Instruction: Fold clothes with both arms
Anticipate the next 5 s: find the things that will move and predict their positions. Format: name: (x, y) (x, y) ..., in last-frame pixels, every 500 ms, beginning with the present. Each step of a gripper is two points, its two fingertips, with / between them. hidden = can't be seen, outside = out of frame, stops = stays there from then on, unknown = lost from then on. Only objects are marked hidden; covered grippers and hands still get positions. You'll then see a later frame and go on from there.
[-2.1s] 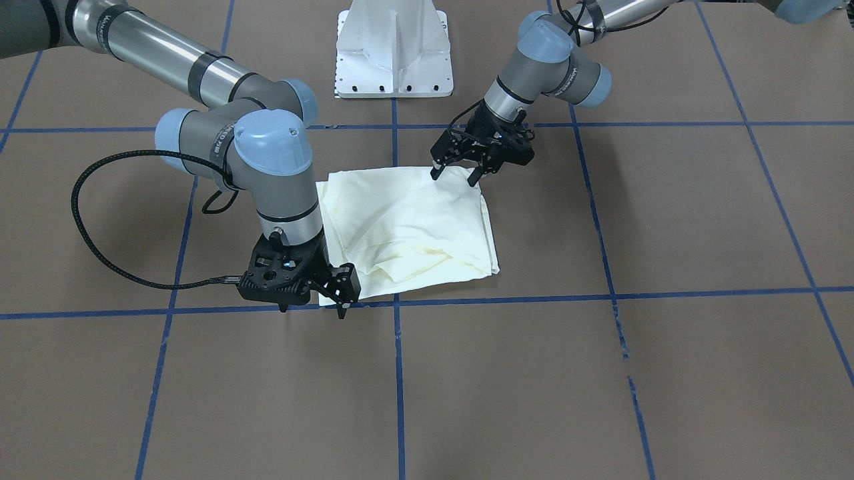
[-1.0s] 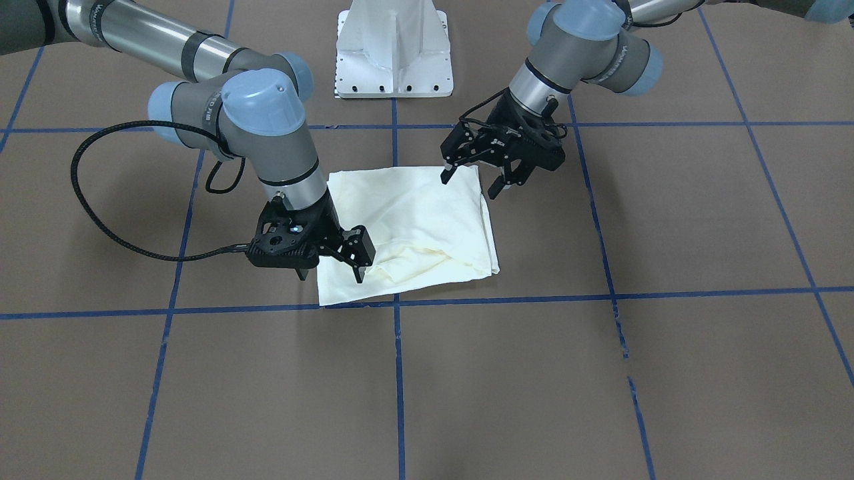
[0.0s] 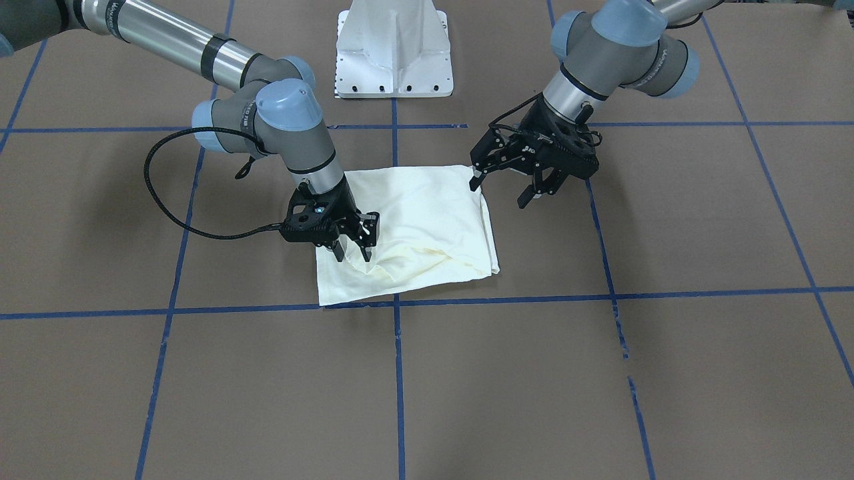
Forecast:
folded cream shirt: (406, 233) (406, 233) (406, 233) (394, 242) (383, 251) stops
robot's left gripper: (518, 205)/(473, 189) (518, 205)/(473, 189) (517, 205)/(473, 188) (517, 203)/(472, 187) (516, 203)/(472, 187) (515, 203)/(471, 187) (534, 192)/(486, 179) (650, 148)/(590, 135) (830, 134)/(759, 122) outside outside
robot's right gripper: (368, 260)/(342, 260) (362, 263)/(340, 262) (356, 262)/(352, 262) (346, 269)/(345, 269) (321, 287)/(319, 286) (316, 301)/(288, 298) (226, 310)/(162, 314) outside outside outside outside

